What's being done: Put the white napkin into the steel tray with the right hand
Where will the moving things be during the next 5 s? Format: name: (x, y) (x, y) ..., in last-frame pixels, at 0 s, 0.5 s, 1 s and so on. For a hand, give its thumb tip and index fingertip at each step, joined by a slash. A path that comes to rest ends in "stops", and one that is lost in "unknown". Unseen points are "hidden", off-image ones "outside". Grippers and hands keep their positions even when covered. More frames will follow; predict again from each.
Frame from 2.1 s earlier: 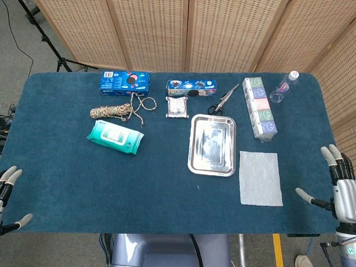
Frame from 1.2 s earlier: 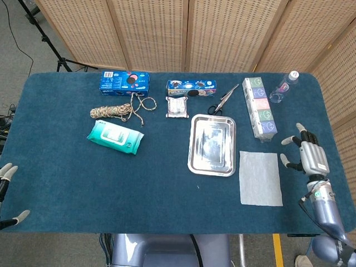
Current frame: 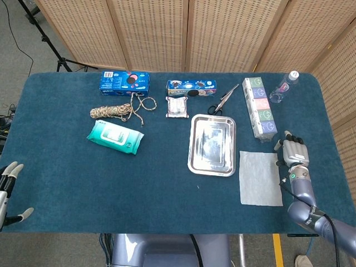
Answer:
white napkin: (260, 179) (260, 179) (260, 179) (260, 179) (259, 181) (258, 180) (254, 177) (231, 162) (217, 150) (212, 145) (212, 145)
right robot hand: (276, 162)/(275, 150) (277, 162)/(277, 151) (276, 160)/(277, 153) (275, 159)/(276, 156) (274, 158)/(276, 158) (274, 156)/(276, 155) (265, 154)/(267, 152) (240, 141)/(242, 139) (229, 126)/(231, 124) (225, 120)/(227, 118) (225, 118)/(228, 116)

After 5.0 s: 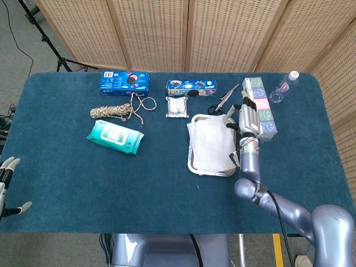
left robot hand: (31, 202)/(20, 159) (30, 202)/(18, 159) (31, 202)/(19, 159) (32, 203)/(21, 160) (32, 205)/(21, 161) (33, 207)/(24, 163) (35, 209)/(27, 165) stops
right robot hand: (225, 118)/(228, 116) (229, 118)/(231, 117) (231, 120)/(233, 119) (233, 120)/(240, 112) (229, 126)/(239, 103) (236, 139)/(234, 123) (246, 157)/(240, 158) (238, 166)/(231, 160) (236, 170)/(229, 161) (237, 173)/(230, 163) (234, 175)/(229, 166)

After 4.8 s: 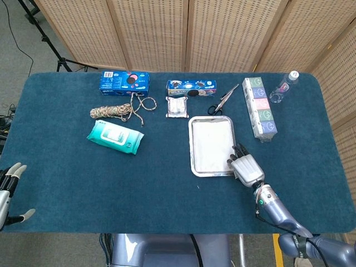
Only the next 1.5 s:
right robot hand: (235, 175)/(230, 166) (233, 175)/(226, 166) (230, 174)/(223, 164) (222, 175)/(213, 167)

